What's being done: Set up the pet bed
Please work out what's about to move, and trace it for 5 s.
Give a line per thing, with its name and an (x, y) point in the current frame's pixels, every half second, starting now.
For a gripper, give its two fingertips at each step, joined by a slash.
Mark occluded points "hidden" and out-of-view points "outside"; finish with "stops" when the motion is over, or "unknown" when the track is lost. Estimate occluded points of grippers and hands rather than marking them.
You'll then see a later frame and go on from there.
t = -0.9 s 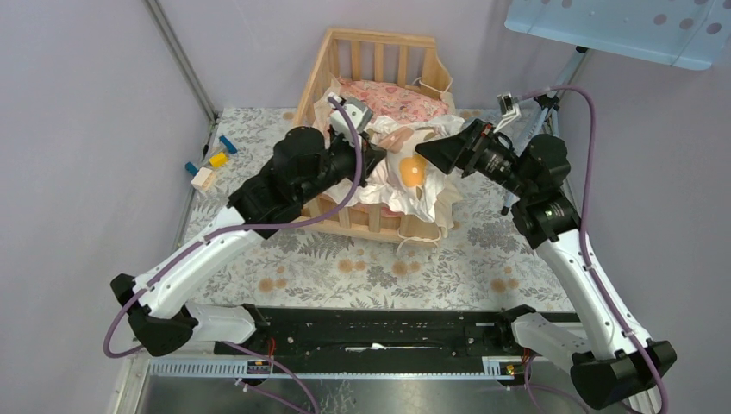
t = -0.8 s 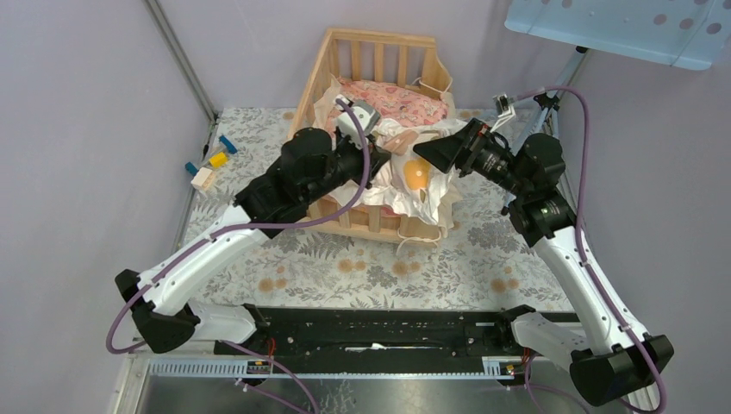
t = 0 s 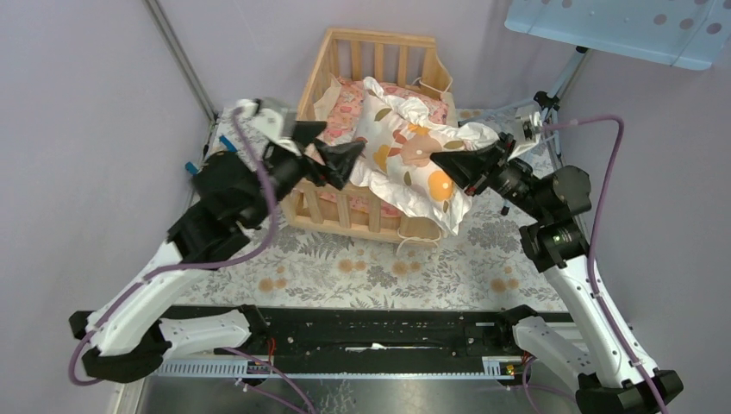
white ruffled patterned pillow: (416, 157) (404, 151) (392, 145) (381, 142) (380, 164) (378, 187) (378, 192) (378, 192) (378, 189) (378, 183) (376, 178)
robot's left gripper: (328, 123)/(364, 141) (273, 123)/(314, 139) (310, 107)/(352, 116) (298, 108)/(335, 110) (299, 112)/(335, 112) (301, 117)/(336, 117) (317, 126)/(350, 126) (331, 153)/(360, 155) (337, 184)/(363, 186) (357, 188)/(357, 188) (354, 154)/(355, 154)
robot's right gripper: (433, 152)/(433, 152) (425, 162)/(425, 162) (407, 137)/(407, 137) (401, 148)/(401, 148) (403, 182)/(397, 146) (417, 187)/(412, 146) (422, 116)/(443, 93) (400, 165)/(424, 169) (398, 193)/(424, 197) (405, 192)/(405, 192) (404, 163)/(404, 163)

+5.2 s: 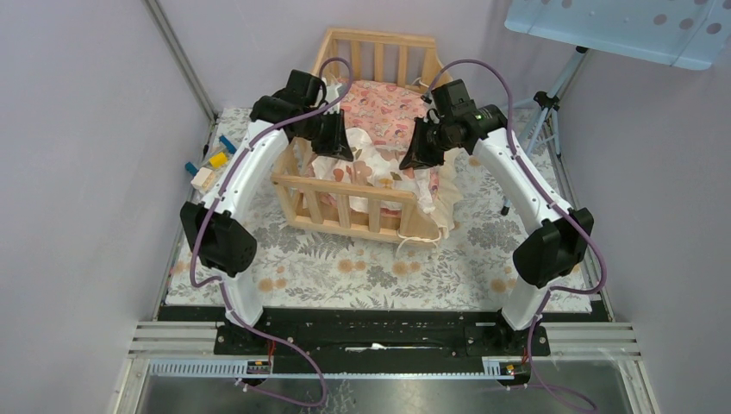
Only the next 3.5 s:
white ruffled patterned pillow: (373, 175) (371, 186) (368, 198) stops
robot's left gripper: (352, 157)/(352, 157) (344, 171)/(344, 171) (342, 192)/(344, 192) (327, 180)/(343, 180) (308, 147)/(334, 148) (273, 146)/(310, 147) (232, 159)/(270, 150) (231, 174)/(268, 164)
robot's right gripper: (402, 168)/(402, 168) (397, 180)/(397, 180) (392, 197)/(402, 200) (392, 184)/(420, 188) (413, 174)/(444, 175) (443, 173)/(477, 166) (482, 168)/(520, 162) (487, 174)/(526, 169)

